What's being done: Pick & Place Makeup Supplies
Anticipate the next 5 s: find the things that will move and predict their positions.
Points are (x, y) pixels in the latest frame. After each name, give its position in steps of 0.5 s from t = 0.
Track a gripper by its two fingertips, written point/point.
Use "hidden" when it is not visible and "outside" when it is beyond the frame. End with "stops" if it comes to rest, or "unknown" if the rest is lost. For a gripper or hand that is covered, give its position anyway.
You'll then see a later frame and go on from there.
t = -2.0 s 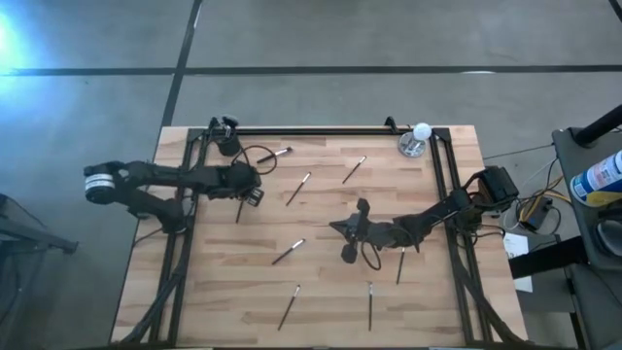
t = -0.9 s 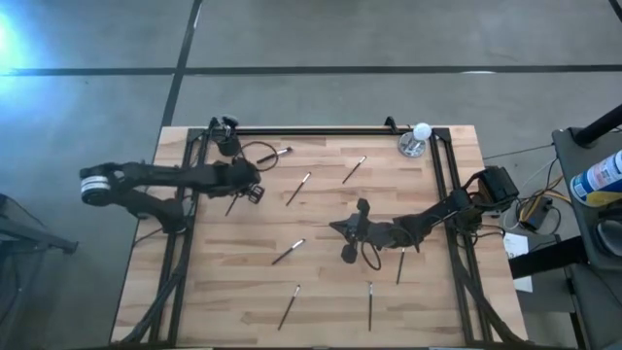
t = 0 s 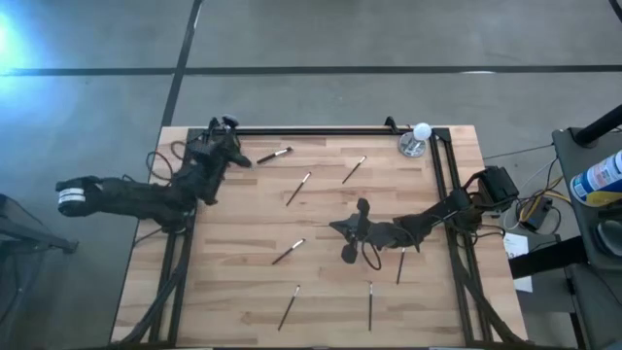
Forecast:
thin black makeup brush: (226, 149) (216, 127) (223, 131) stops
black makeup brush with silver ferrule: (289, 252) (289, 252) (289, 252) (289, 252) (289, 252) (289, 252) (289, 252) (289, 252) (289, 252) (289, 252) (282, 241)
robot's left gripper: (232, 130)/(232, 130) (210, 107)/(210, 107) (216, 105)/(216, 105) (221, 111)/(222, 111) (228, 122)/(230, 122) (268, 184)/(268, 184) (283, 229)/(283, 230) (305, 236)/(308, 243) (302, 233)/(306, 240) (298, 237)/(299, 240) (294, 228)/(295, 228)

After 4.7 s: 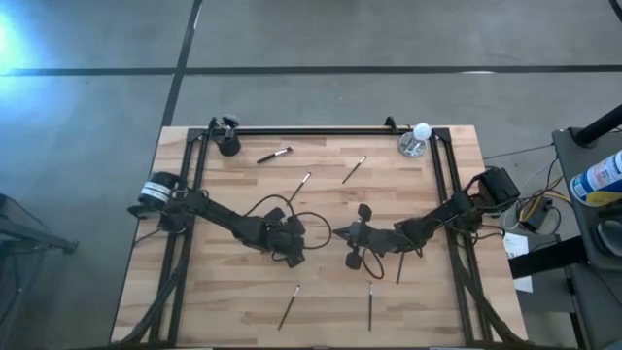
black makeup brush with silver ferrule: (289, 251) (278, 234) (274, 208) (263, 164) (234, 130) (222, 128) (224, 132) hidden hidden (224, 134) (224, 134)
robot's left gripper: (296, 238)/(296, 238) (289, 220)/(289, 221) (281, 204)/(281, 204) (272, 140)/(272, 140) (231, 107)/(231, 107) (218, 112)/(218, 112) (218, 114)/(220, 115) (225, 121)/(225, 121) (261, 165)/(261, 165) (274, 201)/(274, 201) (277, 208)/(277, 208)

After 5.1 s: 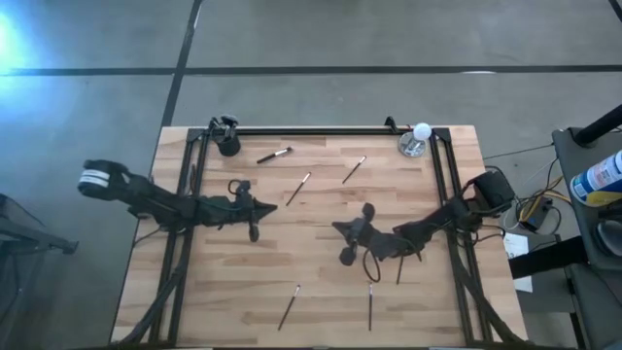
thin black makeup brush: (357, 239) (357, 239) (357, 239) (357, 239) hidden hidden hidden hidden (369, 235) stops
robot's right gripper: (333, 224)/(333, 224) (370, 215)/(370, 215) (369, 218)/(370, 217) (359, 223)/(365, 219) (356, 225)/(359, 223) (354, 224)/(355, 224) (354, 224)/(355, 223) (359, 221)/(359, 221) (359, 225)/(361, 223) (352, 222)/(356, 218) (351, 223)/(354, 219)

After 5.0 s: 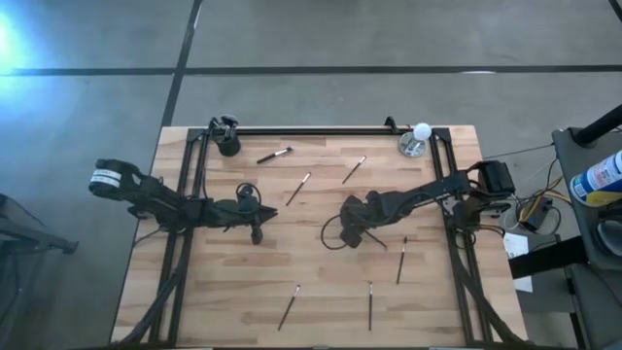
thin black makeup brush: (369, 234) (369, 234) (362, 229) (340, 221) (314, 217) (307, 216) (302, 209) (296, 202) hidden hidden (230, 123)
robot's left gripper: (278, 212)/(279, 214) (278, 212)/(279, 214) (280, 212)/(280, 214) (292, 213)/(292, 216) (304, 222)/(304, 226) (308, 215)/(309, 224) (314, 220)/(313, 225) (299, 200)/(299, 200) (285, 149)/(286, 149) (250, 119)/(250, 119) (231, 112)/(232, 112)
robot's right gripper: (351, 223)/(354, 219) (350, 222)/(352, 220) (350, 219)/(350, 219) (322, 216)/(322, 216) (306, 210)/(306, 210) (305, 214)/(305, 214) (305, 216)/(305, 216) (306, 218)/(307, 213) (314, 215)/(314, 214) (322, 208)/(322, 208) (323, 208)/(323, 208)

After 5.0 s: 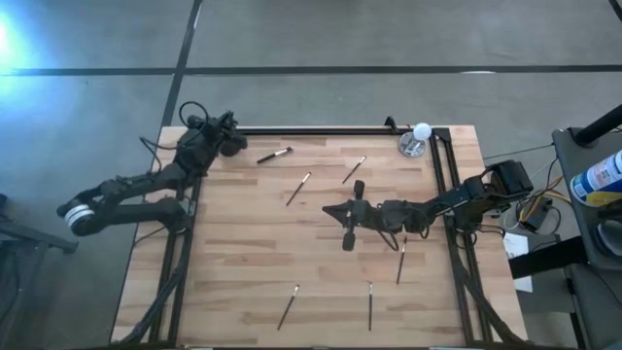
robot's left gripper: (231, 112)/(232, 112) (221, 114)/(222, 114) (224, 119)/(226, 120) (226, 120)/(229, 121) (244, 136)/(245, 137) (268, 176)/(268, 176) (284, 150)/(284, 150) (290, 142)/(295, 147) (286, 142)/(291, 147) (287, 147)/(291, 152) (295, 146)/(295, 147)

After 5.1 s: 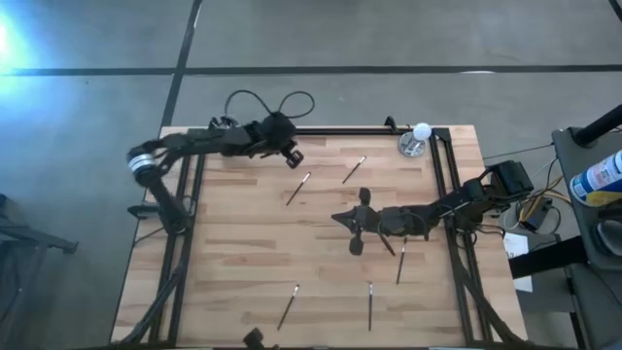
thick black makeup brush: (278, 149) (259, 143) (226, 134) (227, 131) (228, 128) (227, 129) stops
robot's left gripper: (294, 143)/(294, 143) (264, 138)/(264, 138) (235, 128)/(235, 128) (227, 108)/(227, 108) (234, 113)/(234, 113) (230, 118)/(233, 118) (233, 122)/(236, 123) (250, 144)/(253, 146) (266, 185)/(267, 189) (265, 201)/(265, 203) (266, 204)/(266, 204)
robot's right gripper: (332, 217)/(332, 217) (331, 217)/(331, 217) (331, 217)/(331, 217) (331, 217)/(331, 217) (331, 217)/(331, 217) (331, 217)/(331, 217) (331, 217)/(331, 217) (331, 217)/(331, 217) (327, 215)/(327, 215) (333, 219)/(333, 219) (357, 218)/(357, 218)

